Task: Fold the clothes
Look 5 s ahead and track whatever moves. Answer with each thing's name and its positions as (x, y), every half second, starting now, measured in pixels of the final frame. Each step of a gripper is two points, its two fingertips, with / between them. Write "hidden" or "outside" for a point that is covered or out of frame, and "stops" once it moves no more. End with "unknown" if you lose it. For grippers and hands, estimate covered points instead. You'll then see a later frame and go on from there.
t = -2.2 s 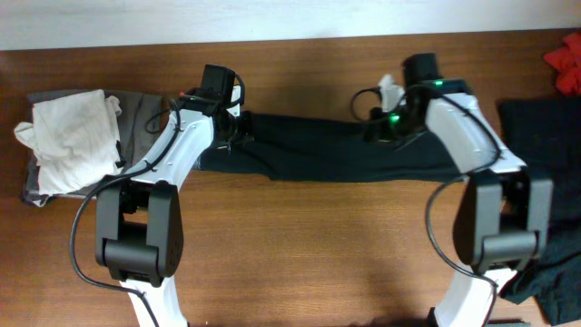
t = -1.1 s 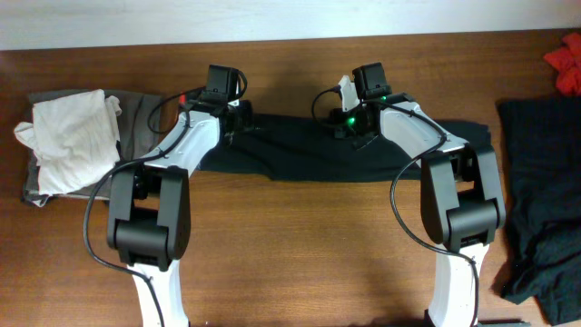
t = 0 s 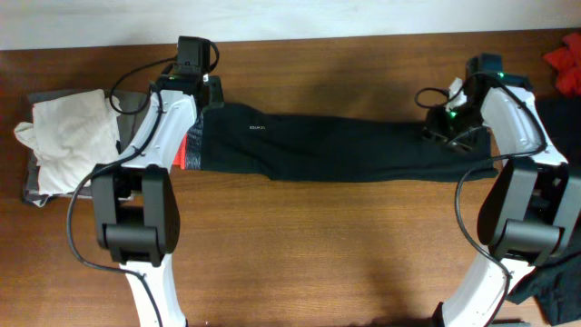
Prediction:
black leggings with red waistband: (322, 148) (322, 148) (322, 148) (322, 148) (322, 148) (322, 148) (335, 149) (352, 150) (345, 148) (323, 146) (313, 146)
robot's left gripper: (203, 95)/(204, 95) (208, 110)/(210, 110) (193, 95)/(198, 94) (185, 106)/(205, 104) (185, 109)/(206, 107) (185, 109)/(206, 107) (185, 109)/(205, 107) (166, 124)/(187, 121) (127, 128)/(153, 119) (127, 129)/(154, 120) (127, 133)/(154, 124)
robot's right gripper: (420, 139)/(439, 147) (433, 165)/(454, 173) (456, 143)/(481, 152) (484, 149)/(507, 161) (471, 158)/(493, 168) (475, 158)/(495, 167) (481, 165)/(482, 165) (525, 144)/(526, 145) (505, 120)/(505, 120) (391, 104)/(392, 104) (335, 120)/(335, 120)

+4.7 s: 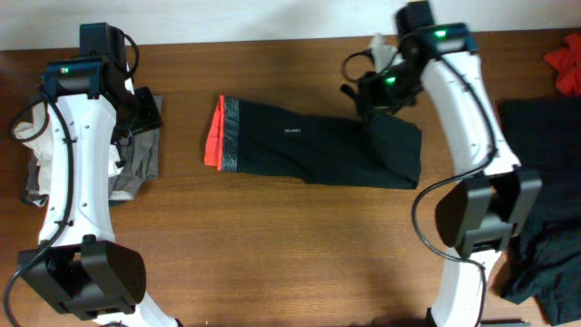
black leggings with red waistband: (314, 145) (312, 146) (309, 146) (309, 146) (309, 147) (309, 148) (309, 148) (309, 148) (313, 149) (332, 152) (347, 151)
robot's right gripper: (362, 108)/(363, 108) (319, 130)/(320, 130) (306, 138)/(329, 139) (318, 131)/(318, 131) (310, 165)/(311, 165) (319, 150)/(330, 151) (394, 135)/(410, 139) (397, 163)/(418, 169) (398, 168)/(399, 169) (445, 157)/(445, 158) (457, 124)/(458, 125)

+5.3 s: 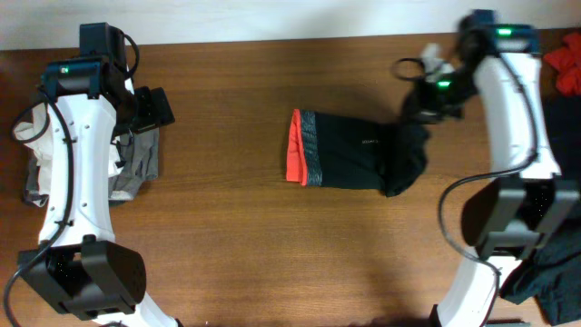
black leggings with red waistband: (357, 151) (341, 151) (338, 152) (336, 152) (335, 153) (335, 155) (335, 155) (335, 155) (333, 153) (331, 151) (328, 149)
robot's left gripper: (117, 136)/(164, 119) (117, 136)/(164, 119) (117, 136)/(164, 119) (117, 136)/(164, 119) (117, 136)/(164, 119) (117, 136)/(164, 119) (109, 121)/(157, 104) (112, 100)/(157, 82) (267, 128)/(267, 128) (343, 186)/(343, 186) (307, 179)/(307, 179)
robot's right gripper: (395, 120)/(395, 120) (337, 126)/(338, 126) (309, 137)/(312, 137) (298, 139)/(319, 137) (360, 144)/(360, 144) (362, 183)/(362, 183) (364, 161)/(364, 161) (407, 121)/(427, 126) (405, 119)/(447, 130) stops

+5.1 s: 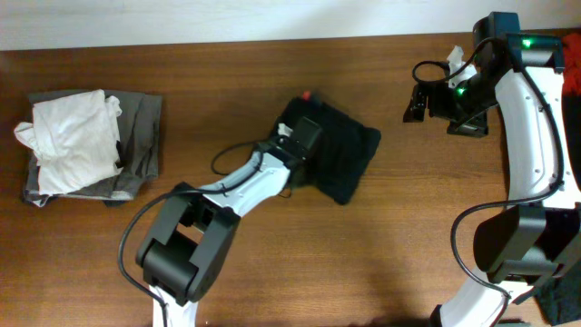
black leggings with red waistband: (328, 148) (323, 141) (319, 137) (318, 137) (317, 137) (317, 137) (319, 139) (322, 142) (322, 142) (322, 142) (306, 145)
robot's left gripper: (296, 170)/(296, 170) (261, 131)/(267, 132) (299, 144)/(304, 144) (314, 169)/(318, 168) (313, 173)/(317, 173) (306, 172)/(310, 172) (291, 177)/(291, 177) (275, 138)/(283, 138) (270, 112)/(297, 110) (271, 131)/(298, 127) (256, 139)/(282, 139)
robot's right gripper: (405, 119)/(447, 130) (405, 119)/(447, 130) (406, 112)/(447, 122) (401, 118)/(401, 118) (365, 140)/(365, 140) (362, 148)/(362, 148) (363, 151)/(363, 151) (361, 136)/(378, 137) (366, 116)/(405, 118) stops

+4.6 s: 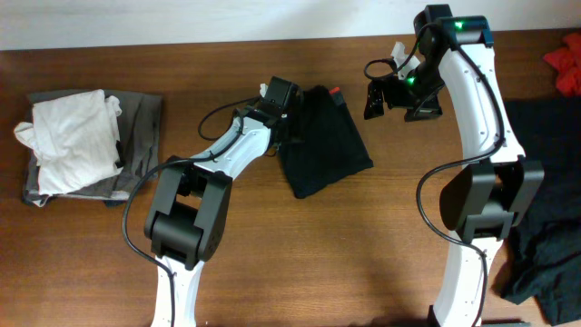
black leggings with red waistband: (322, 142) (302, 146) (292, 147) (282, 148) (274, 149) (274, 150) (273, 151) (271, 152) (268, 153) (262, 153) (235, 148)
robot's left gripper: (272, 131)/(298, 128) (245, 140)/(272, 142) (215, 142)/(248, 146) (200, 123)/(242, 121) (216, 120)/(255, 125) (220, 123)/(257, 129) (227, 134)/(251, 138) (227, 136)/(251, 141) (215, 143)/(248, 146) (229, 151)/(231, 152) (209, 124)/(213, 125)

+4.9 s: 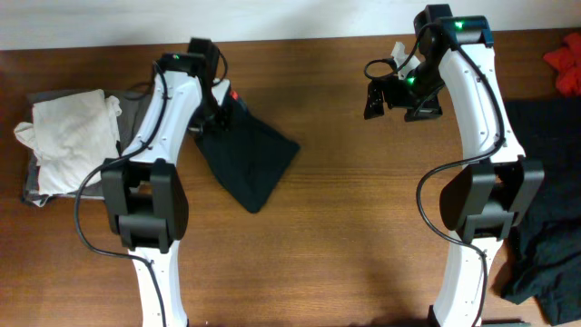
black leggings with red waistband: (244, 153) (197, 129) (133, 102) (107, 111) (87, 122) (81, 131) stops
robot's left gripper: (214, 131)/(218, 131) (169, 112)/(175, 112) (116, 83)/(122, 82) (67, 91)/(73, 89) (58, 116)/(64, 113) (3, 161)/(38, 136) (40, 140)/(40, 140) (70, 166)/(70, 166) (61, 175)/(61, 175) (62, 174)/(62, 174) (59, 124)/(72, 111)

